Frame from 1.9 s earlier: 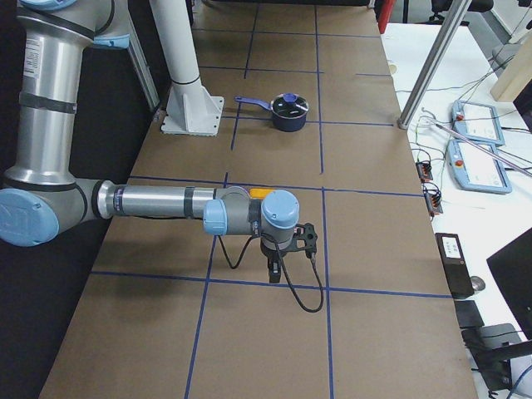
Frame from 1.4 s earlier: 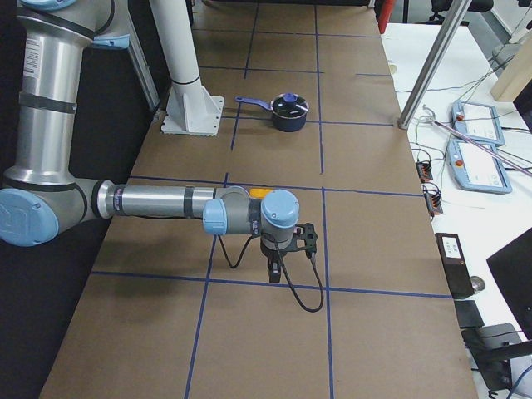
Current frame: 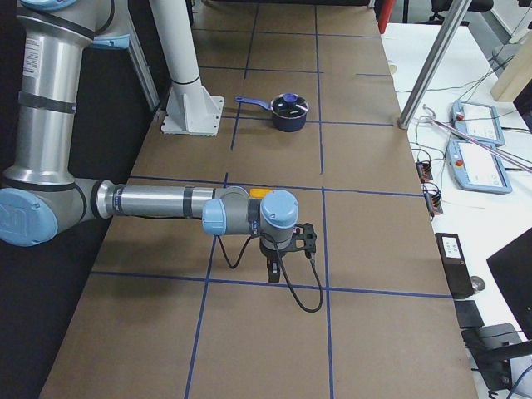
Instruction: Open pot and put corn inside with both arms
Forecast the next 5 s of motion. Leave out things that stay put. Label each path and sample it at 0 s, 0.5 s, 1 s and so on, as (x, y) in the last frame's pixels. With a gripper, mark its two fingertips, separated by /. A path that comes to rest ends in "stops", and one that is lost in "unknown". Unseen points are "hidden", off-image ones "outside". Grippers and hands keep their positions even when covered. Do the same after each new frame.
glass lid with blue knob: (290, 104) (290, 104) (290, 104) (290, 104) (290, 104) (290, 104) (290, 104) (290, 102) (291, 98) (292, 94) (290, 79)
robot's left gripper: outside outside outside outside/(290, 3) (288, 37)/(286, 43) (290, 74)/(288, 84) (291, 86)/(289, 98) (291, 92)/(289, 104) (291, 95)/(290, 104) (292, 88)/(291, 96) (290, 64)/(288, 71)

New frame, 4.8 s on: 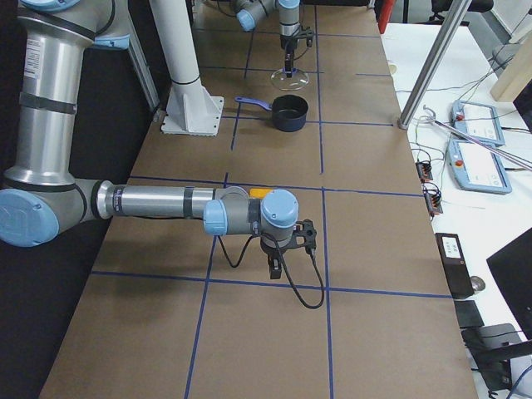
yellow corn cob: (266, 195) (266, 195) (266, 195) hidden hidden hidden (266, 195) (265, 196) (267, 188) (275, 155) (282, 123)
robot's left gripper: (291, 70)/(290, 78) (291, 62)/(289, 70) (293, 74)/(291, 81) (289, 74)/(287, 81) (291, 64)/(289, 73) (289, 49)/(287, 57) (288, 48)/(287, 56) (288, 48)/(287, 56) (288, 47)/(287, 56) (288, 34)/(286, 42) (289, 20)/(286, 29)
robot's right gripper: (271, 244)/(273, 272) (271, 244)/(273, 271) (270, 242)/(273, 270) (270, 241)/(273, 268) (273, 231)/(275, 257) (275, 198)/(272, 220) (267, 185)/(263, 205) (262, 187)/(259, 205) (262, 192)/(261, 200) (271, 156)/(269, 164) (280, 102)/(277, 108)

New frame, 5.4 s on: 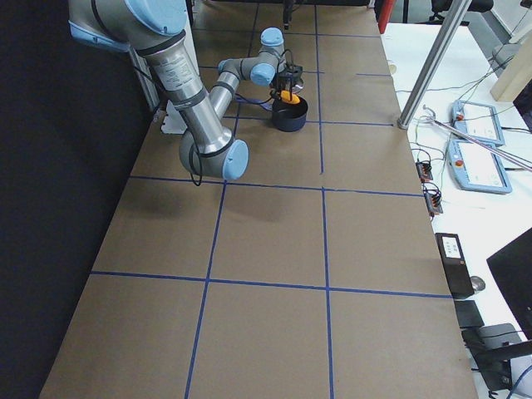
yellow corn cob: (288, 97) (288, 103) (288, 109) stops
robot's left gripper: (289, 20)/(286, 28) (289, 19)/(287, 27) (289, 19)/(286, 27) (290, 12)/(285, 21) outside stops
robot's right gripper: (283, 95)/(280, 101) (285, 95)/(282, 101) (286, 90)/(279, 105) (288, 126)/(283, 143) (293, 186)/(293, 209) (287, 244)/(290, 272) (277, 251)/(280, 281) (277, 252)/(281, 281) (281, 250)/(284, 280) stops

